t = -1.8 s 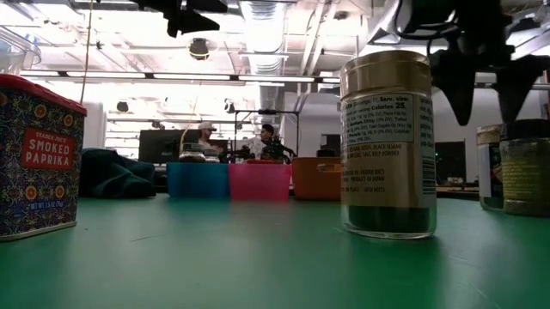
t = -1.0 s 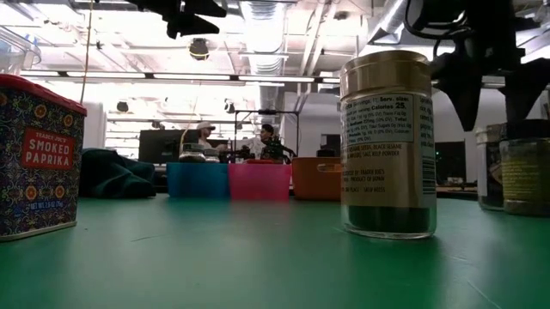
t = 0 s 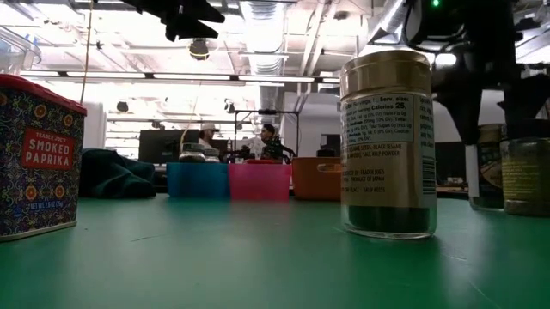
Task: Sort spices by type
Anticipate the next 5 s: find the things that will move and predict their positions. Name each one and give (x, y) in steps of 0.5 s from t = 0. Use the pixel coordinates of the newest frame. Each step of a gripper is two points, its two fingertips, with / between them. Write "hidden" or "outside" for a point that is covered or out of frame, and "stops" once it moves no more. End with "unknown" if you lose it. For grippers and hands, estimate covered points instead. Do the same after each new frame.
spice jar with dark label and gold lid: (487, 167) (484, 167) (438, 126) hidden hidden hidden hidden hidden hidden hidden hidden
robot's left gripper: (220, 36)/(226, 23) (219, 37)/(225, 25) (219, 57)/(228, 42) (227, 81)/(235, 63) (229, 74)/(236, 62) (230, 71)/(238, 56) (239, 55)/(244, 33) (233, 54)/(237, 29) (229, 57)/(234, 32) (229, 57)/(234, 32) (234, 58)/(240, 32)
robot's right gripper: (469, 146)/(520, 146) (470, 164)/(513, 166) (419, 126)/(452, 133) (393, 113)/(421, 119) (379, 155)/(407, 156) (374, 129)/(404, 134) (385, 86)/(415, 98) (450, 83)/(482, 89) (476, 96)/(514, 103) (505, 113)/(548, 116) (505, 157)/outside

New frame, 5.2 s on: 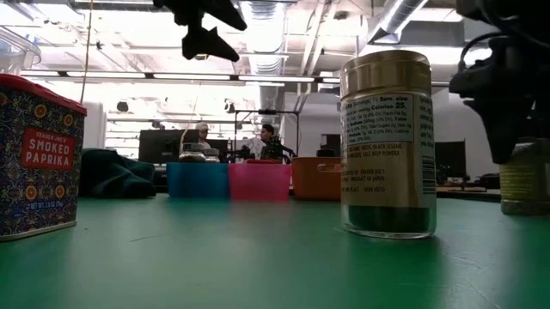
spice jar with green label and black lid: (524, 167) (516, 167) (510, 160) (444, 146) (378, 132) (326, 124) (330, 141) (334, 158) (337, 171) stops
robot's left gripper: (239, 59)/(246, 32) (247, 67)/(255, 40) (248, 65)/(256, 38) (245, 63)/(254, 42) (236, 75)/(245, 59) (231, 79)/(241, 65) (226, 84)/(236, 70) (228, 82)/(237, 68) (242, 66)/(247, 43) (243, 31)/(245, 0) outside
robot's right gripper: (500, 165)/(547, 167) (487, 165)/(519, 169) (481, 159)/(511, 164) (354, 115)/(373, 134) (332, 88)/(346, 101) (318, 124)/(332, 129) (322, 154)/(342, 157) (325, 130)/(345, 135) (313, 103)/(331, 113) (331, 31)/(349, 59) outside/(404, 34)

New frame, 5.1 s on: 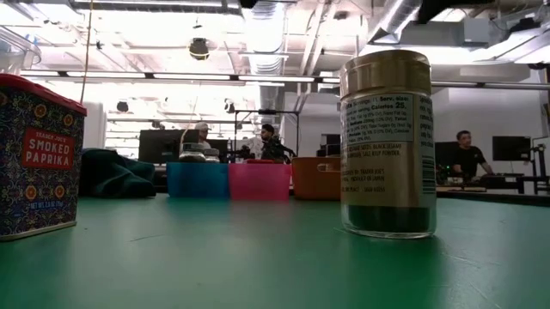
glass seasoning jar with tan label and gold lid: (388, 144) (388, 144) (388, 144) (388, 144) (387, 143) (385, 144) (385, 110) (379, 99) (381, 125) (394, 154) (401, 164)
robot's left gripper: outside outside (375, 34)/outside (383, 58)/outside (386, 112)/(387, 85) (383, 116)/(391, 87) (372, 98)/(387, 81) (368, 82)/(381, 65) (376, 119)/(388, 106) (376, 122)/(391, 106) (360, 94)/(374, 75)
robot's right gripper: outside/(423, 28) outside outside outside (548, 17)/outside (540, 21)/outside (504, 30)/(548, 57) (479, 62)/(523, 78) (481, 46)/(520, 59) (484, 44)/(523, 58) (480, 46)/(518, 59)

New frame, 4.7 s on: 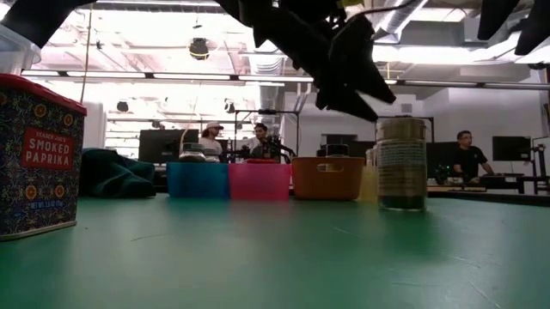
spice jar with dark label and gold lid: (388, 172) (388, 172) (388, 172) (388, 172) (388, 172) (388, 172) (388, 172) (388, 172) (386, 172) (381, 171) (375, 171)
glass seasoning jar with tan label and gold lid: (401, 164) (401, 164) (401, 164) (401, 164) (402, 164) (405, 161) (405, 135) (399, 91) (412, 105) (408, 118) (403, 131)
robot's left gripper: (375, 118)/(391, 101) (346, 82)/(359, 62) (324, 83)/(333, 69) (288, 39)/(295, 29) (257, 29)/(264, 20) (245, 35)/(251, 25) (241, 40)/(247, 33) (247, 36)/(254, 28) (241, 42)/(248, 35) stops
robot's right gripper: (484, 44)/(523, 58) (451, 53)/(481, 66) (380, 73)/(401, 88) (377, 82)/(401, 101) (382, 129)/(402, 138) (410, 156)/(421, 160) (410, 127)/(422, 133) (377, 73)/(399, 87) (411, 104)/(436, 104) (414, 128)/(435, 126) (398, 128)/(419, 129)

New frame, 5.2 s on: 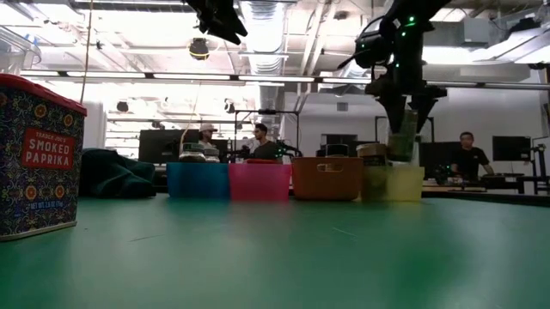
glass seasoning jar with tan label and gold lid: (401, 136) (396, 152) (396, 153) (396, 154) (395, 173) stops
robot's left gripper: (240, 44)/(246, 37) (239, 46)/(245, 38) (239, 46)/(245, 38) (240, 45)/(246, 36) (240, 45)/(246, 37) (246, 39)/(250, 25) (210, 17)/outside (163, 22)/outside (101, 90)/outside (84, 93)/outside (95, 122)/outside
robot's right gripper: (394, 132)/(415, 133) (387, 149)/(407, 147) (385, 149)/(406, 148) (385, 149)/(406, 149) (383, 148)/(409, 149) (391, 129)/(416, 128) (375, 71)/(406, 81) (382, 51)/(411, 66) (384, 47)/(413, 63) stops

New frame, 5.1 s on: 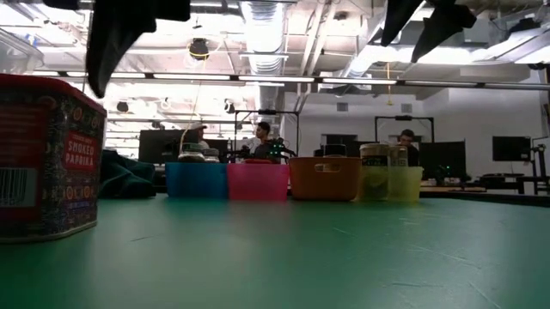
smoked paprika tin with red lid: (45, 158) (45, 158) (47, 158) (49, 159) (62, 160) (106, 160) (106, 160) (106, 160) (107, 161) (115, 161) (139, 160)
robot's left gripper: (82, 122)/outside (100, 112)/outside (102, 104)/outside (107, 122)/outside (120, 112)/(42, 105) (137, 101)/(57, 97) (144, 103)/(68, 99) (158, 85)/(87, 81) (168, 70)/(59, 59) (183, 138)/(79, 136) (165, 142)/(98, 136)

